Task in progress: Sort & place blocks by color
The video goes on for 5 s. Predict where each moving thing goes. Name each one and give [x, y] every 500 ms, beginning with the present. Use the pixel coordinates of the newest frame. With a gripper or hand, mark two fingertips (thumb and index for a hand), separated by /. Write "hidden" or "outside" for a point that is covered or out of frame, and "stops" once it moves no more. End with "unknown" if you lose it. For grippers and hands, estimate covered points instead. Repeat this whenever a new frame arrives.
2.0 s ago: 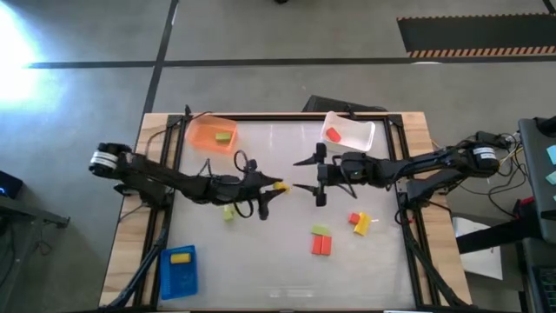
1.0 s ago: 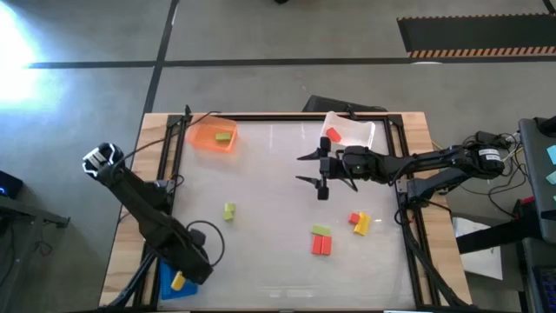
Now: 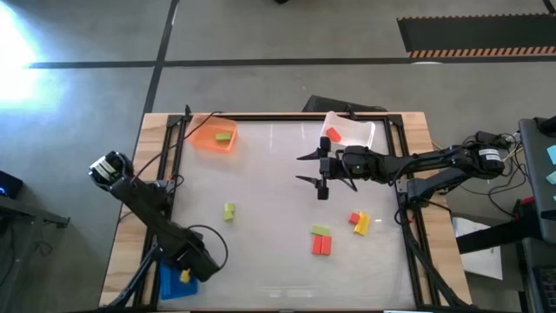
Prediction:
green cube: [230, 207] [230, 207] hidden hidden hidden [229, 175] hidden hidden [200, 133] [200, 133] hidden
robot's left gripper: [176, 270]/[187, 275] [204, 251]/[213, 258] [228, 211]/[230, 222] [229, 211]/[231, 222] [229, 215]/[230, 221] [232, 184]/[234, 189] [212, 132]/[216, 135] [204, 127]/[209, 129] [202, 125]/[209, 129] [214, 118]/[222, 122] [239, 126]/[245, 134]
robot's right gripper: [296, 176]/[297, 160] [297, 177]/[297, 161] [297, 178]/[298, 163] [297, 178]/[298, 163] [297, 178]/[298, 163] [297, 178]/[299, 163] [297, 178]/[298, 163] [298, 174]/[300, 158] [298, 174]/[300, 159] [300, 178]/[303, 164] [315, 207]/[315, 194]

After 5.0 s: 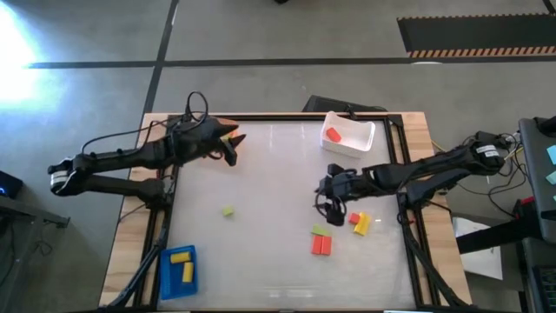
red cube: [354, 218] hidden hidden hidden hidden hidden hidden hidden hidden hidden [344, 130]
robot's right gripper: [315, 207]/[315, 194] [338, 217]/[340, 207] [355, 221]/[358, 210] [349, 225]/[353, 214] [353, 225]/[357, 214] [351, 223]/[354, 217] [332, 195]/[334, 188] [334, 136]/[336, 130] [340, 131]/[342, 126] [336, 134]/[338, 128] [335, 126]/[338, 120]

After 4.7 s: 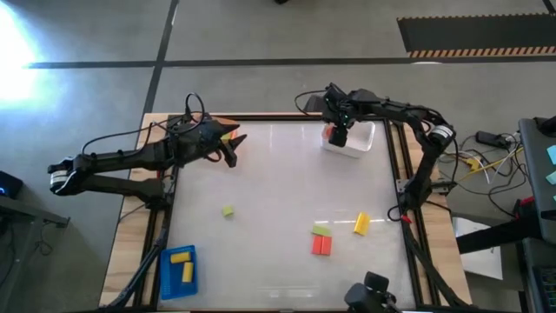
yellow rectangular block: [362, 223] [362, 223] [362, 223] [362, 223] [362, 223] [362, 223] hidden hidden hidden [322, 178] [299, 175]
robot's left gripper: [240, 126]/[246, 134] [243, 134]/[248, 142] [245, 138]/[250, 147] [245, 139]/[250, 147] [246, 133]/[251, 143] [246, 128]/[251, 138] [245, 127]/[251, 137] [245, 127]/[251, 137] [247, 130]/[252, 140] [254, 142]/[258, 153] [262, 157]/[265, 168]
robot's right gripper: [336, 132]/[338, 125] [327, 133]/[331, 127] [315, 171]/[317, 167] [335, 205]/[337, 203] [352, 227]/[361, 223] [353, 229]/[365, 225] [351, 226]/[359, 223] [352, 224]/[354, 223] [341, 208]/[343, 207] [328, 179]/[330, 177] [296, 180]/[297, 178]

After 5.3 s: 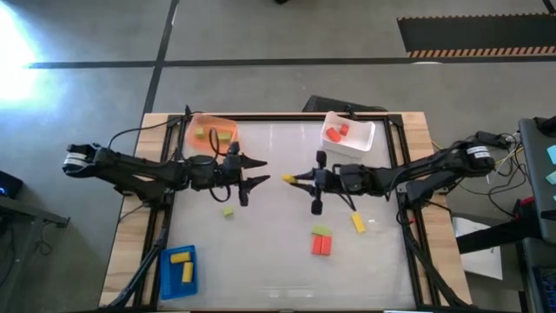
yellow rectangular block: [289, 178] [289, 181] [286, 184] [283, 186] [267, 194] [209, 234] [180, 264] [175, 274] [175, 278] stops
robot's left gripper: [267, 164]/[270, 175] [284, 173]/[285, 185] [289, 176]/[290, 182] [289, 178]/[289, 181] [275, 192]/[275, 194] [218, 226]/[219, 228] [183, 259]/[185, 260] [179, 268]/[181, 268] [174, 267]/[180, 270] [214, 241]/[218, 246] [220, 212]/[221, 219]
robot's right gripper: [291, 182]/[291, 179] [290, 183]/[290, 181] [290, 183]/[290, 180] [291, 184]/[292, 174] [301, 169]/[305, 154] [301, 166]/[306, 152] [301, 165]/[306, 151] [301, 166]/[306, 152] [301, 167]/[306, 153] stops

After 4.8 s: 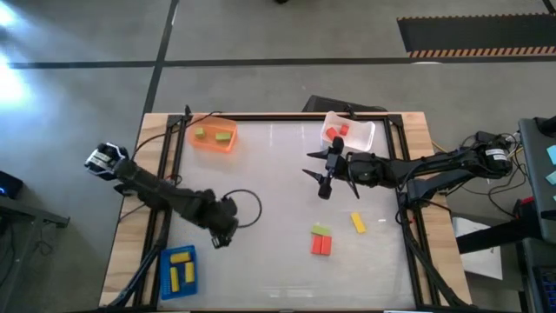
person's hand: outside outside outside outside [87, 83]/[96, 86] [63, 171]/[74, 172] [39, 259]/[52, 258] [46, 245]/[57, 243] [52, 231]/[62, 229] [59, 217]/[67, 214] outside
robot's left gripper: [221, 220]/[223, 226] [222, 210]/[224, 218] [225, 205]/[227, 218] [225, 207]/[230, 218] [226, 207]/[231, 216] [232, 207]/[234, 212] [233, 144]/[237, 147] [211, 128]/[216, 130] [211, 127]/[219, 132] [225, 125]/[234, 131] [251, 134]/[257, 143]
robot's right gripper: [302, 169]/[307, 155] [303, 170]/[307, 156] [303, 170]/[307, 156] [303, 169]/[307, 155] [303, 169]/[307, 156] [303, 169]/[307, 156] [305, 171]/[308, 158] [305, 171]/[308, 158] [305, 171]/[308, 159] [308, 176]/[312, 165] [319, 196]/[321, 186]

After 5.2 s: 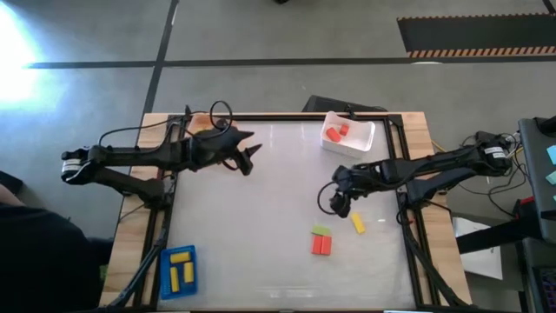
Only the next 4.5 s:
yellow rectangular block: [358, 223] [358, 223] [358, 223] [357, 220] [356, 218] [346, 208] [309, 176] [305, 177] stops
person's hand: outside [61, 309]/[69, 310] [66, 301]/[73, 309] [77, 231]/[86, 238] [87, 160]/[99, 166] [91, 97]/[104, 103] [73, 68]/[84, 75] outside outside outside
robot's left gripper: [254, 134]/[261, 144] [255, 133]/[261, 143] [254, 134]/[261, 144] [254, 138]/[259, 148] [252, 156]/[254, 168] [259, 162]/[261, 175] [274, 169]/[275, 182] [293, 173]/[295, 186] [303, 177]/[304, 189] [304, 178]/[304, 183]
robot's right gripper: [330, 201]/[335, 192] [352, 217]/[360, 211] [355, 225]/[364, 219] [355, 227]/[364, 220] [354, 223]/[358, 220] [343, 212]/[346, 209] [304, 181]/[305, 176] stops

